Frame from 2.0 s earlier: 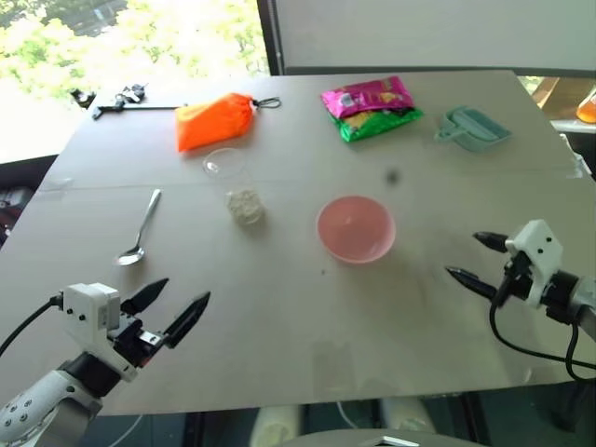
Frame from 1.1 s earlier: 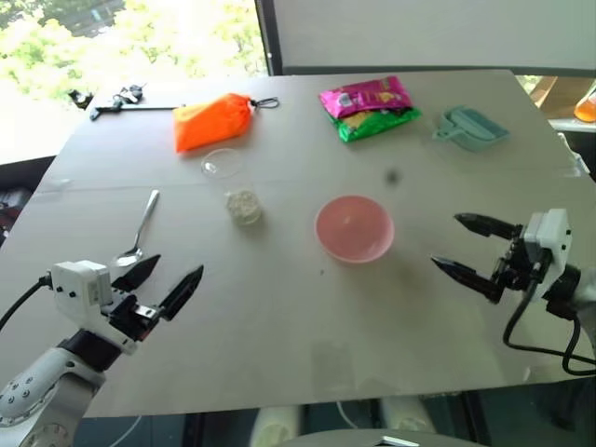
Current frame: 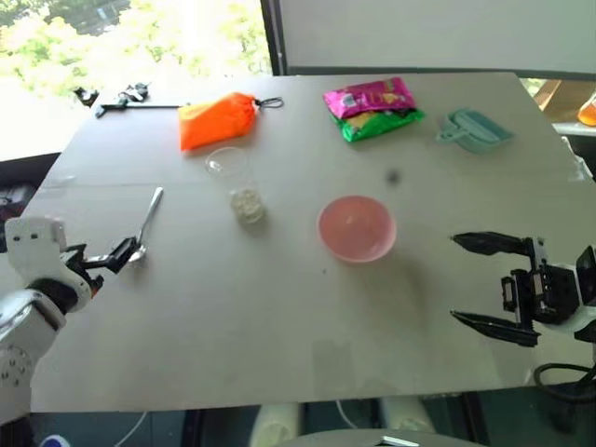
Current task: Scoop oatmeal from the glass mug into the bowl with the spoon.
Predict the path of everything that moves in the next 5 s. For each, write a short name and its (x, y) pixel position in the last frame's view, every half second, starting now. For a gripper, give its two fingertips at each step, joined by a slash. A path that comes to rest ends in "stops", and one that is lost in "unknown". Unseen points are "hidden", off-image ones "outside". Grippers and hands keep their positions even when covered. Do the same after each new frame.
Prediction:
metal spoon: (141, 231) (141, 231) (145, 226) (142, 228) (112, 207) (266, 230) (324, 226) (359, 229) stops
left gripper: (87, 245)/(136, 237) (114, 220)/(151, 228) (131, 214)/(157, 221) (142, 222)/(148, 224) (108, 197)/(116, 197) (268, 224)/(273, 229) (323, 220)/(327, 226) (360, 224)/(363, 229) (359, 224)/(362, 229) (358, 226)/(359, 232) (321, 197)/(334, 219)
right gripper: (450, 237)/(450, 312) (445, 237)/(442, 308) (443, 231)/(438, 302) (440, 226)/(432, 297) (440, 207)/(420, 258) (430, 237)/(417, 284) (400, 216)/(380, 244) (375, 206)/(360, 214) (374, 215)/(361, 225) (374, 214)/(370, 219) (378, 212)/(374, 216)

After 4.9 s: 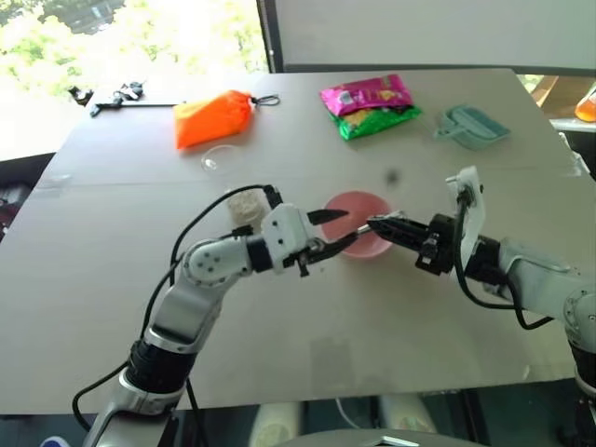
metal spoon: (352, 235) (371, 210) (405, 203) (403, 203) (401, 203) (391, 193) (372, 164) (343, 129) (332, 142) (319, 152) (316, 155)
glass mug with oatmeal: (234, 186) (234, 186) (234, 186) (231, 184) (228, 182) (237, 173) (254, 162) (286, 159) (299, 159) (302, 159) (304, 162)
left gripper: (349, 212)/(359, 236) (210, 138)/(234, 153) (143, 183)/(173, 188) (168, 175)/(193, 181) (193, 167)/(212, 173) (213, 153)/(221, 159) (225, 139)/(232, 145) (262, 131)/(267, 138) (276, 124)/(281, 129) (279, 121)/(284, 127) (282, 122)/(287, 127)
right gripper: (372, 217)/(367, 222) (405, 192)/(400, 195) (443, 186)/(439, 190) (442, 186)/(437, 190) (440, 186)/(436, 190) (429, 176)/(425, 180) (411, 145)/(407, 148) (377, 110)/(372, 114) (350, 125)/(345, 129) (323, 141)/(318, 148) (321, 139)/(315, 146)

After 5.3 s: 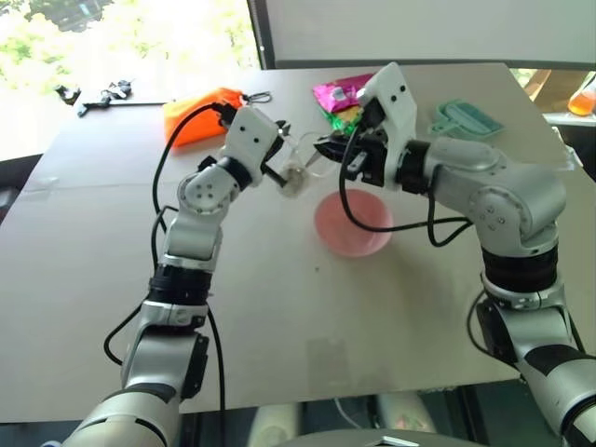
metal spoon: (315, 156) (321, 147) (326, 142) (327, 141) (317, 148) (317, 157) (326, 146) (331, 145) (334, 144) stops
glass mug with oatmeal: (305, 164) (302, 167) (300, 171) (304, 169) (309, 162) (311, 169) (309, 174) (307, 180) (303, 180) (299, 182) (299, 185)
left gripper: (283, 122)/(289, 128) (280, 127)/(286, 132) (278, 132)/(283, 137) (279, 132)/(285, 138) (283, 129)/(288, 134) (285, 134)/(291, 138) (283, 138)/(288, 143) (280, 147)/(285, 151) (275, 150)/(281, 155) (271, 156)/(276, 161) (270, 161)/(275, 166)
right gripper: (319, 139)/(314, 144) (334, 122)/(328, 127) (345, 111)/(340, 117) (342, 111)/(337, 117) (317, 124)/(310, 131) (318, 137)/(312, 144) (337, 110)/(332, 116) (348, 108)/(344, 114) (354, 107)/(350, 114) stops

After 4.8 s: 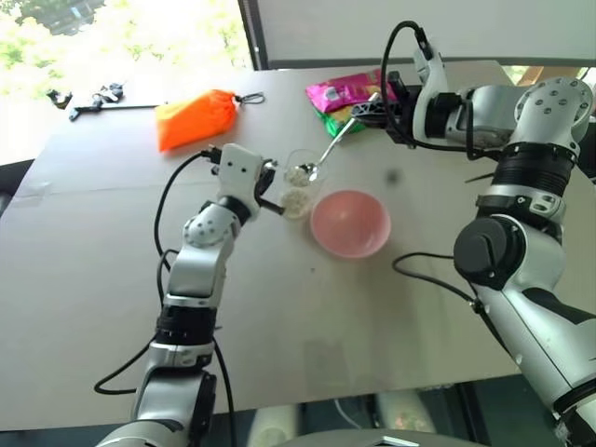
metal spoon: (334, 142) (336, 137) (339, 134) (346, 127) (369, 118) (384, 151) (378, 196) (371, 204) (374, 193) (392, 188) (336, 156)
glass mug with oatmeal: (299, 184) (299, 185) (299, 185) (295, 187) (294, 186) (292, 184) (289, 182) (288, 182) (283, 181) (270, 179) (274, 182)
left gripper: (270, 160)/(276, 165) (269, 162)/(275, 167) (268, 162)/(274, 167) (264, 163)/(270, 168) (264, 161)/(270, 166) (262, 158)/(268, 162) (260, 156)/(265, 161) (258, 156)/(264, 161) (251, 158)/(257, 162) (237, 164)/(244, 166) (241, 166)/(247, 169)
right gripper: (356, 107)/(351, 114) (359, 101)/(354, 106) (361, 96)/(357, 102) (368, 90)/(363, 97) (398, 81)/(393, 88) (415, 117)/(410, 124) (404, 164)/(398, 169) (385, 177)/(379, 183) (386, 174)/(381, 183) (421, 163)/(416, 168) (367, 123)/(361, 127)

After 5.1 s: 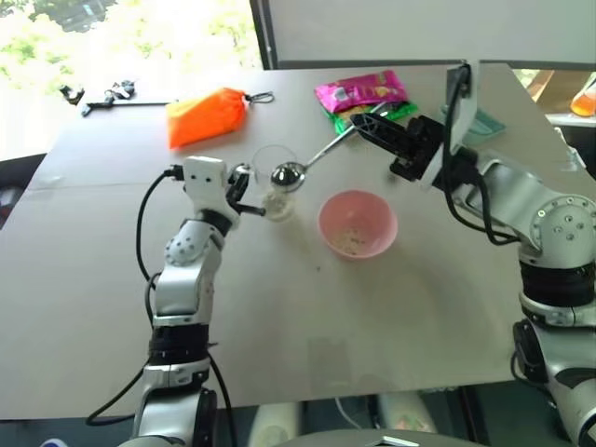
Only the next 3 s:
metal spoon: (325, 150) (306, 148) (284, 160) (258, 173) (244, 180) (248, 180) (250, 180)
glass mug with oatmeal: (275, 183) (275, 187) (263, 189) (248, 190) (240, 191) (244, 192) (246, 192)
left gripper: (241, 167)/(248, 170) (240, 171)/(247, 175) (227, 175)/(235, 178) (210, 178)/(220, 182) (189, 180)/(216, 186) (171, 208)/(217, 210) (170, 261)/(212, 271)
right gripper: (357, 115)/(350, 118) (324, 110)/(319, 114) (352, 147)/(338, 160) (397, 187)/(372, 211) (432, 211)/(399, 239) (459, 215)/(423, 244) (499, 247)/(463, 277)

